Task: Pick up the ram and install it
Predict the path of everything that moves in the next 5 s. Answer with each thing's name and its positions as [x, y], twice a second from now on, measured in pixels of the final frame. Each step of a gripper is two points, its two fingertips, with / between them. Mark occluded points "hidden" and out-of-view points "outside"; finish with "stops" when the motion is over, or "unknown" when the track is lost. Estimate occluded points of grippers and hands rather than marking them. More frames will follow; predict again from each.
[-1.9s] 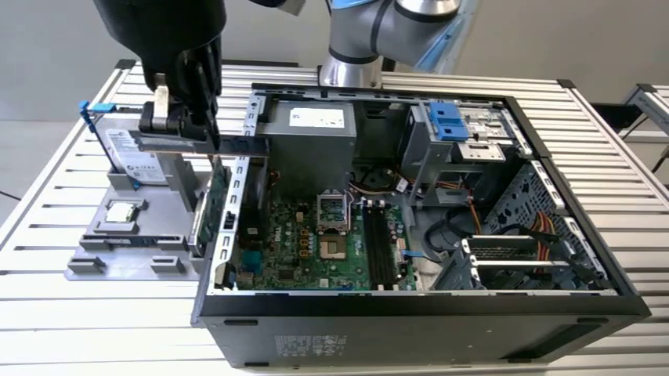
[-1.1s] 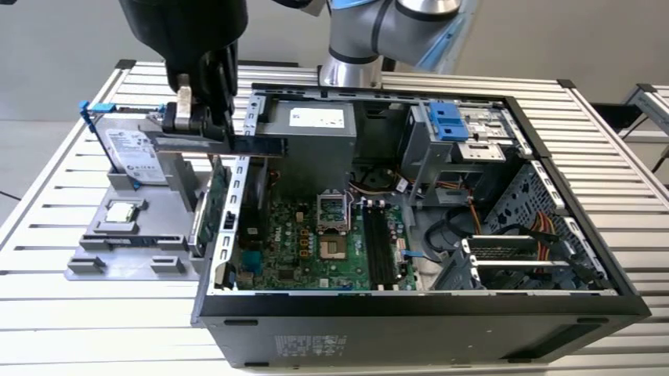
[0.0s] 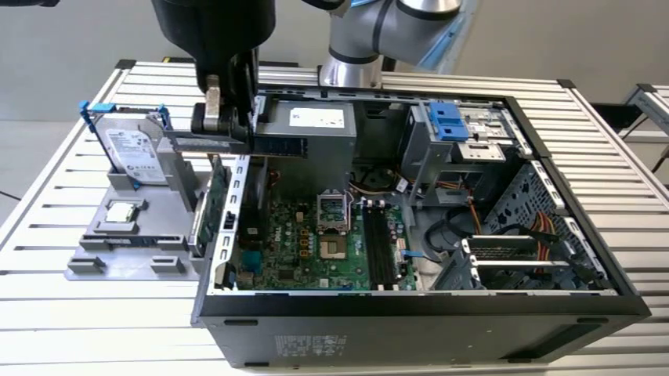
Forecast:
RAM stick: [237, 143] [246, 144] [255, 144] [264, 144] [270, 144] [279, 144] [288, 144] [297, 144] [306, 145] [314, 145] [323, 145]
gripper: [245, 148]/[245, 148] [254, 148]/[254, 148] [263, 148]/[263, 148] [271, 148]/[271, 148] [279, 148]/[279, 148] [287, 148]/[287, 148] [295, 148]/[295, 148] [304, 149]/[304, 149] [313, 149]/[313, 149] [322, 149]/[322, 149] [330, 149]/[330, 149]

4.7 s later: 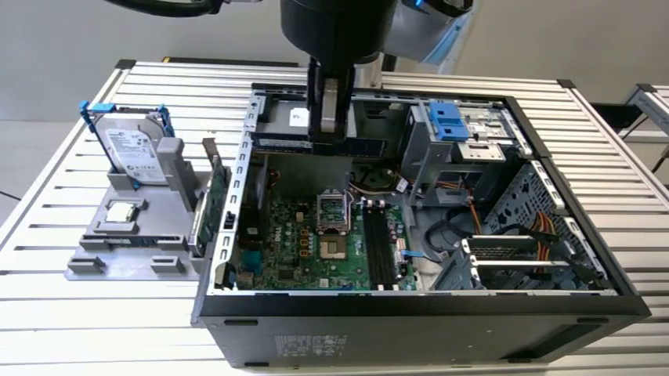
RAM stick: [318, 145] [327, 145] [336, 145] [344, 146] [353, 146] [362, 146] [370, 146] [377, 145] [390, 142] [397, 137] [400, 133]
gripper: [325, 149]/[325, 149] [334, 149]/[334, 149] [342, 149]/[342, 149] [350, 150]/[350, 150] [358, 150]/[358, 150] [367, 150]/[367, 150] [374, 150]/[374, 150] [381, 149]/[381, 149] [390, 147]/[390, 147] [401, 142]/[401, 142] [403, 138]/[403, 138]

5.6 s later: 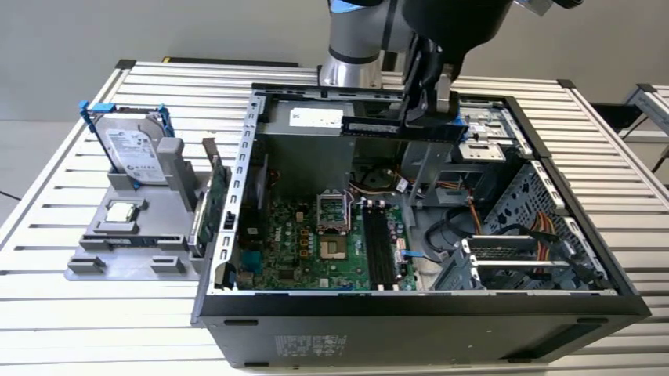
RAM stick: [403, 129] [407, 128] [411, 126] [414, 124] [416, 122] [419, 120] stops
gripper: [406, 134]/[406, 134] [410, 131]/[410, 131] [414, 130]/[414, 130] [417, 128]/[417, 128] [418, 125]/[418, 125] [420, 124]/[420, 124] stops

